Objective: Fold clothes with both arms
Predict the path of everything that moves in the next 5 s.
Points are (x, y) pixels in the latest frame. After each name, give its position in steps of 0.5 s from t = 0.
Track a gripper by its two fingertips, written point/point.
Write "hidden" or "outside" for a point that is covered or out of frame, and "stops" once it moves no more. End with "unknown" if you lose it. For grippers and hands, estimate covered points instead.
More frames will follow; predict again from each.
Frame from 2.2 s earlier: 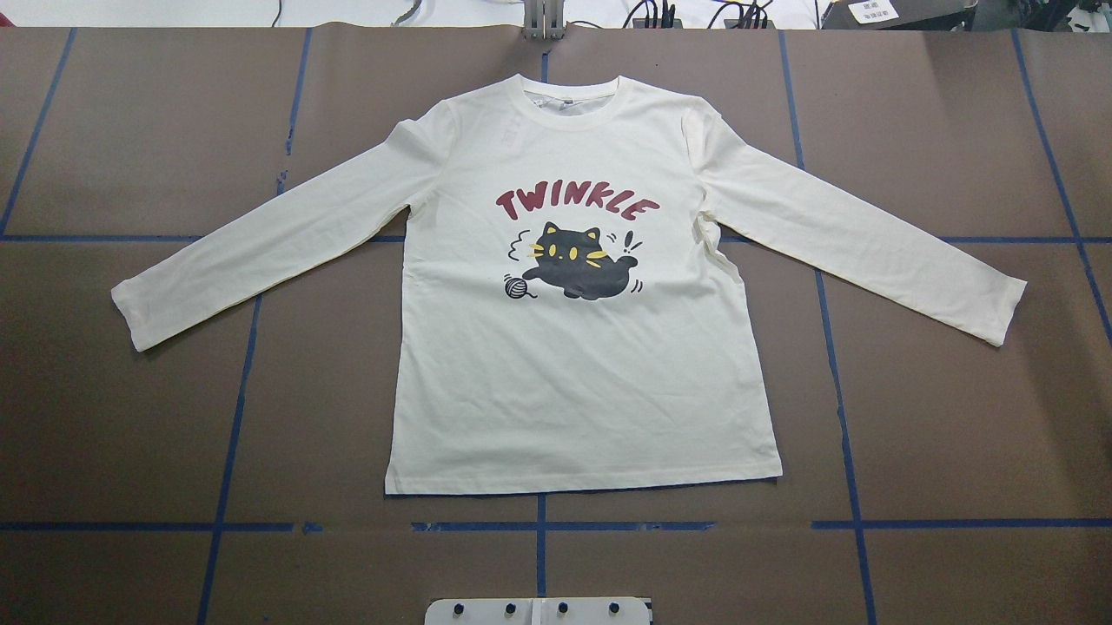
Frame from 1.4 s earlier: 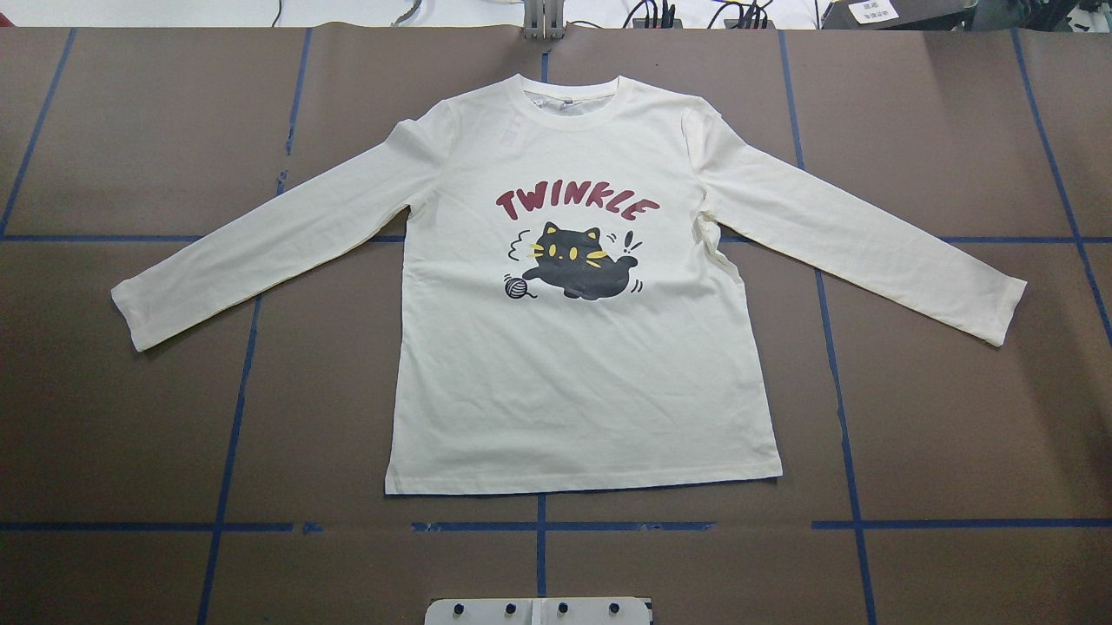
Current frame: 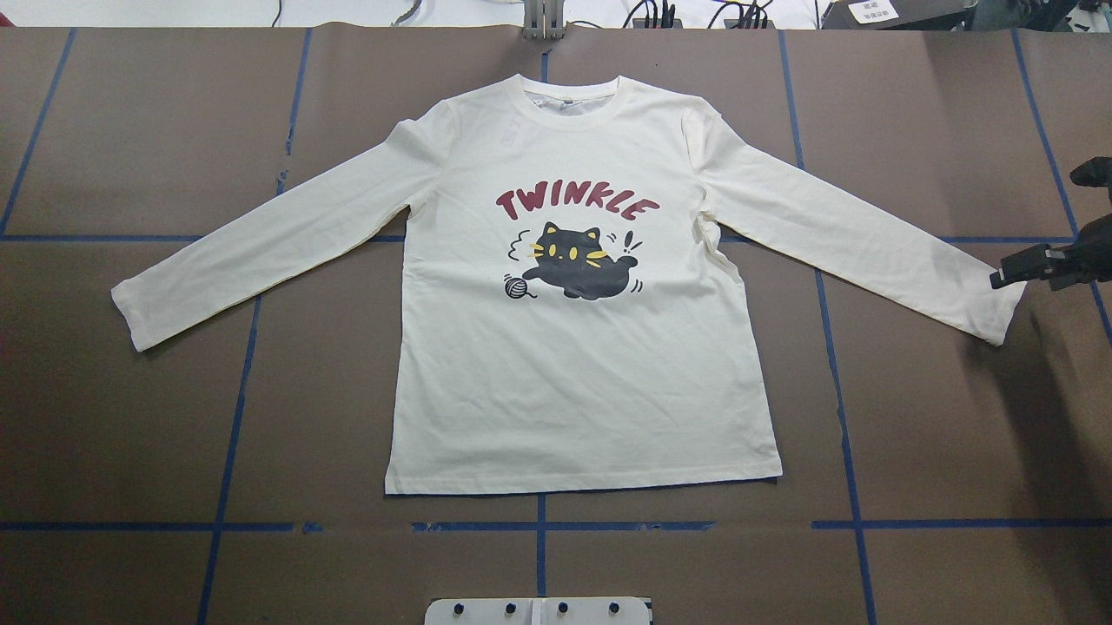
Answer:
white long-sleeve shirt: (572, 283) (572, 283) (572, 283) (572, 283) (572, 283) (570, 283) (566, 282) (551, 279) (531, 283) stops
robot's right gripper: (985, 292)/(1040, 293) (982, 306)/(1038, 306) (987, 311)/(1044, 311) (986, 313)/(1039, 313) (983, 312)/(1018, 312) (986, 303)/(987, 303) (939, 261)/(940, 261) (777, 129)/(778, 129) (597, 84)/(599, 84) (493, 183)/(494, 183) (471, 229)/(472, 230)

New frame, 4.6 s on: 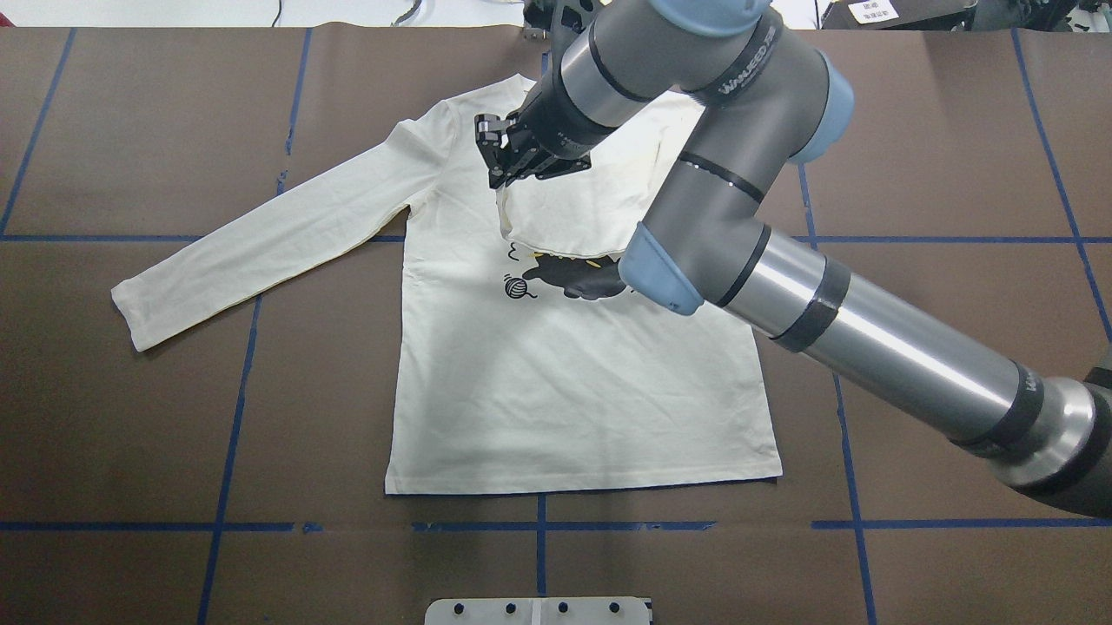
robot's left gripper: outside outside outside outside outside outside/(59, 251) (101, 331)/(161, 308) (106, 335)/(165, 315) (106, 334)/(159, 317) (119, 329)/(155, 317) (139, 322)/(150, 319)
robot's right gripper: (488, 194)/(489, 195) (466, 233)/(467, 233) (378, 281)/(396, 281) (356, 283)/(422, 282) (467, 206)/(536, 206) (664, 175)/(734, 168) (793, 183)/(865, 172) (803, 185)/(876, 174) stops

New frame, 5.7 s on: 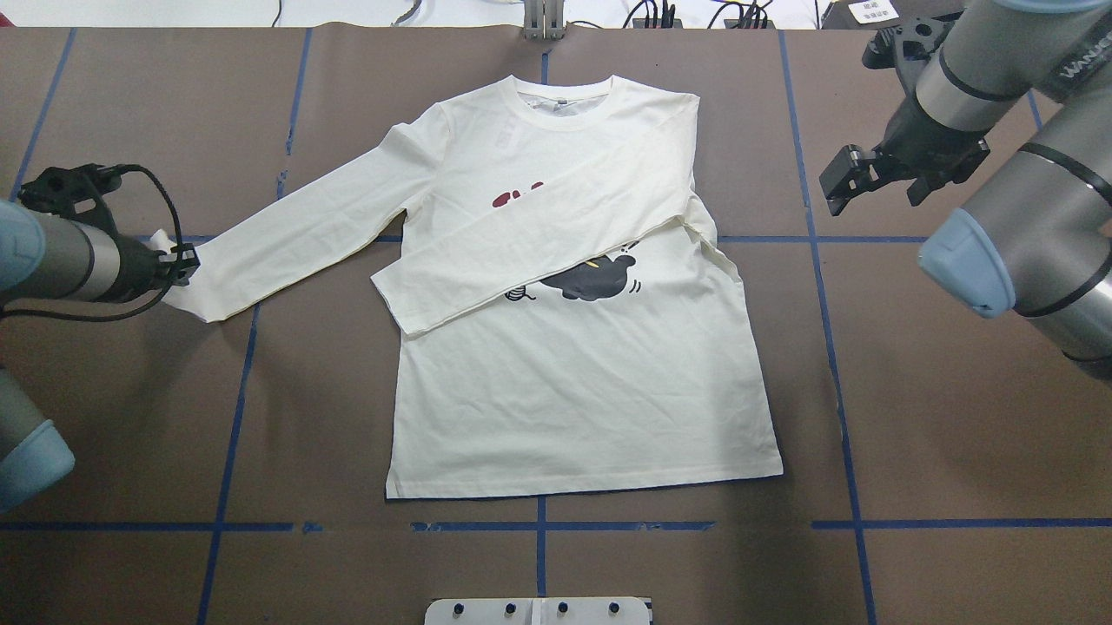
white long-sleeve shirt: (533, 288) (554, 288) (570, 288) stops
robot's left gripper: (184, 276)/(185, 276) (295, 163)/(297, 162) (433, 87)/(435, 86) (551, 114)/(553, 113) (631, 175)/(632, 174) (696, 243)/(698, 242) (698, 273)/(751, 253) (641, 251)/(706, 233) (473, 254)/(541, 254) (333, 266)/(404, 279) (315, 267)/(386, 281)
robot's right gripper: (836, 211)/(909, 201) (930, 240)/(1008, 235) (973, 256)/(1051, 255) (976, 256)/(1054, 256) (974, 253)/(1052, 255) (973, 254)/(1051, 256) (964, 248)/(1042, 250) (929, 246)/(1005, 249) (818, 296)/(890, 308) (745, 385)/(813, 398) (731, 431)/(797, 442)

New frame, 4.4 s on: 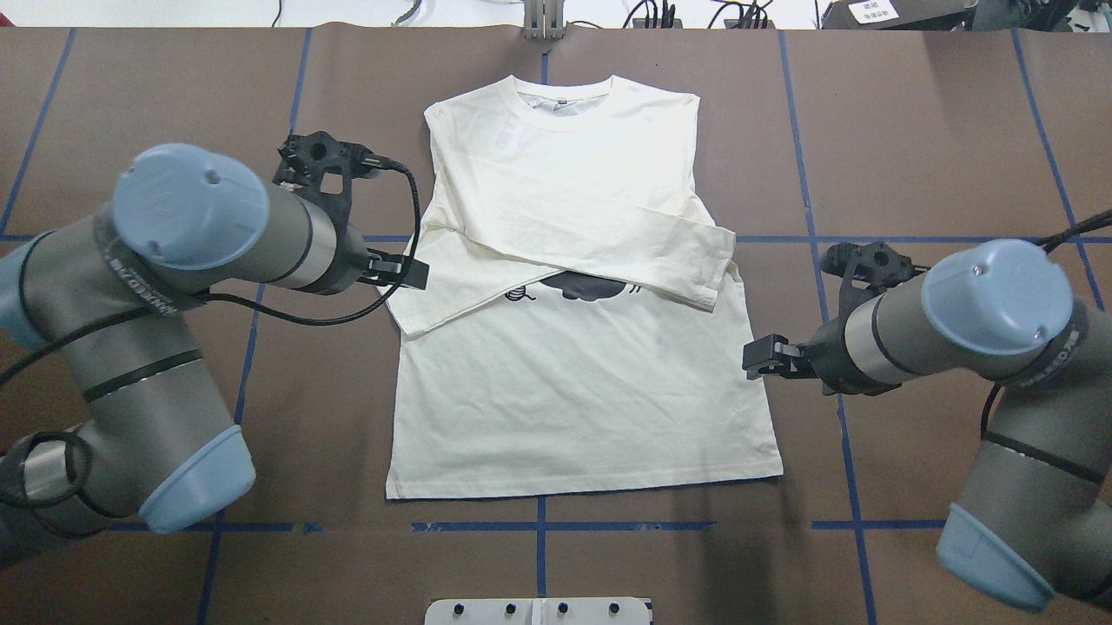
robot's left gripper: (343, 266)/(414, 278) (315, 267)/(386, 281) (315, 269)/(386, 283) (315, 271)/(385, 284) (317, 273)/(387, 287) (322, 294)/(392, 298) (361, 404)/(426, 386) (366, 459)/(417, 444) (374, 487)/(417, 475) (381, 490)/(415, 481) (390, 489)/(405, 484)
robot's right gripper: (751, 373)/(820, 386) (729, 429)/(796, 441) (740, 439)/(805, 450) (748, 445)/(789, 452) (758, 452)/(770, 454) (757, 457)/(759, 457) (748, 453)/(750, 453) (745, 450)/(746, 451) (744, 448)/(746, 448) stops

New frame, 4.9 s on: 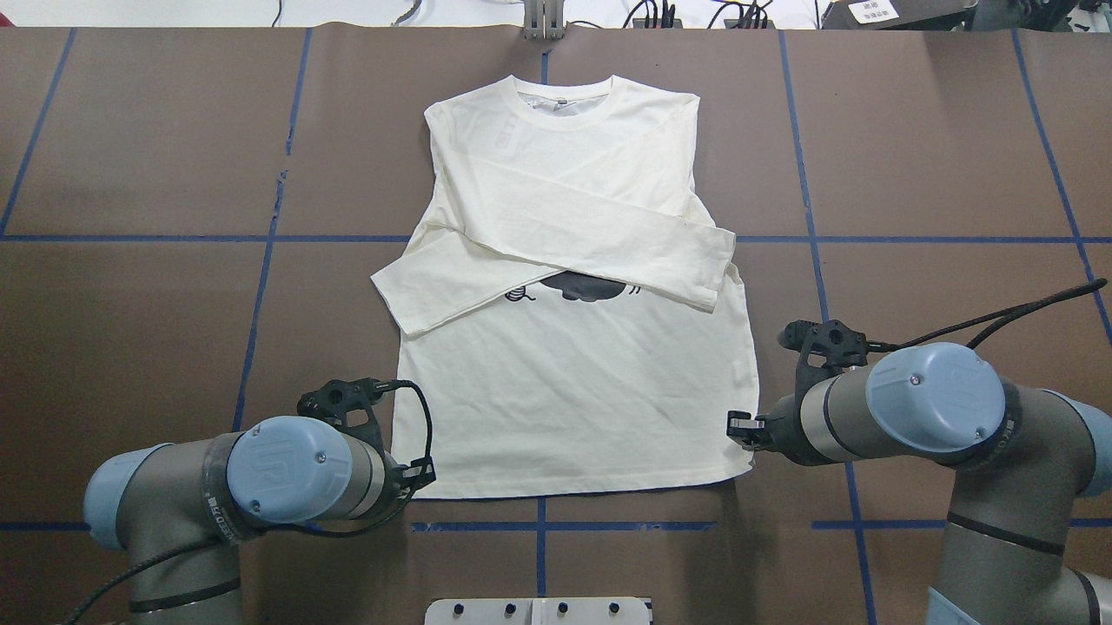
white long-sleeve shirt: (570, 292) (570, 292) (570, 292) (570, 292) (570, 293) (571, 293) (577, 328) (574, 372) (563, 415) (558, 366) (552, 312)
robot's left gripper: (387, 489)/(409, 483) (388, 489)/(404, 485) (381, 490)/(404, 484) (381, 491)/(405, 485) (388, 491)/(401, 488) (399, 487)/(400, 486) (390, 502)/(391, 502) (349, 607)/(351, 607) (362, 607)/(364, 607) (345, 464)/(346, 464) (362, 289)/(364, 288)
robot's right gripper: (746, 442)/(748, 442) (748, 441)/(749, 442) (747, 441)/(749, 441) (749, 440)/(750, 441) (750, 439)/(752, 439) (757, 437)/(759, 437) (788, 462)/(789, 463) (806, 539)/(808, 539) (781, 523)/(783, 523) (775, 363)/(777, 363) (742, 221)/(743, 222)

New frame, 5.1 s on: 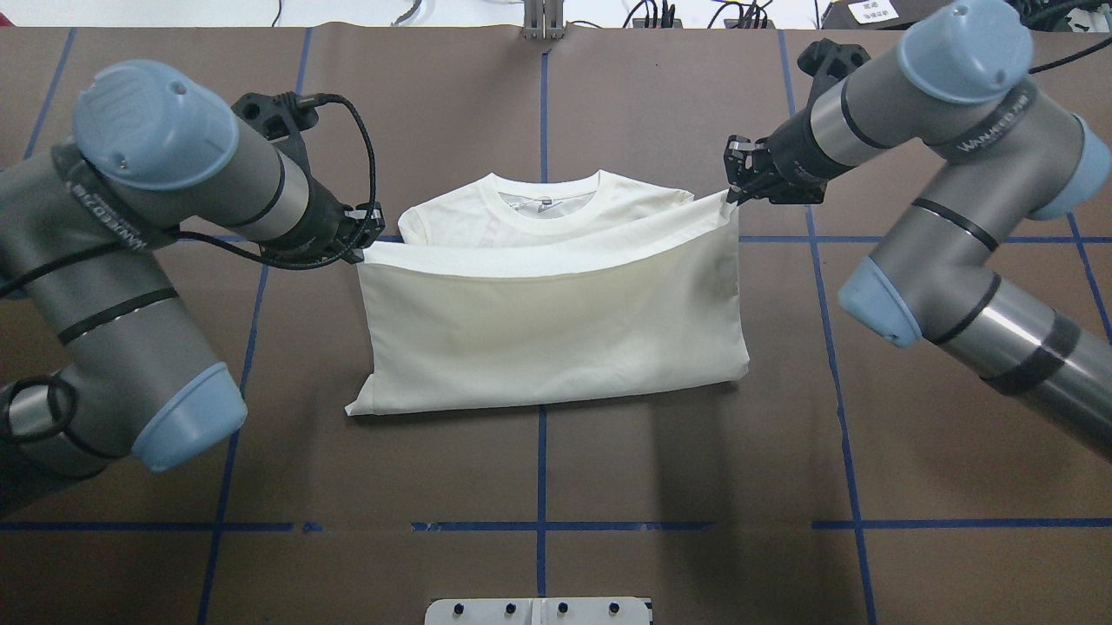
robot's left gripper: (357, 257)/(358, 257) (365, 216)/(366, 215) (375, 209)/(377, 209) (363, 212)/(364, 212) (361, 214)/(362, 213) (369, 211)/(370, 211) (361, 212)/(383, 205) (342, 210)/(402, 192) stops
robot's right gripper: (731, 199)/(732, 200) (713, 169)/(714, 169) (700, 175)/(701, 175) (708, 190)/(710, 191) (713, 194)/(715, 195) (704, 193)/(706, 194) (684, 181)/(722, 197) (673, 226)/(729, 248) (691, 299)/(748, 318) (695, 323)/(751, 339) (712, 339)/(720, 342)

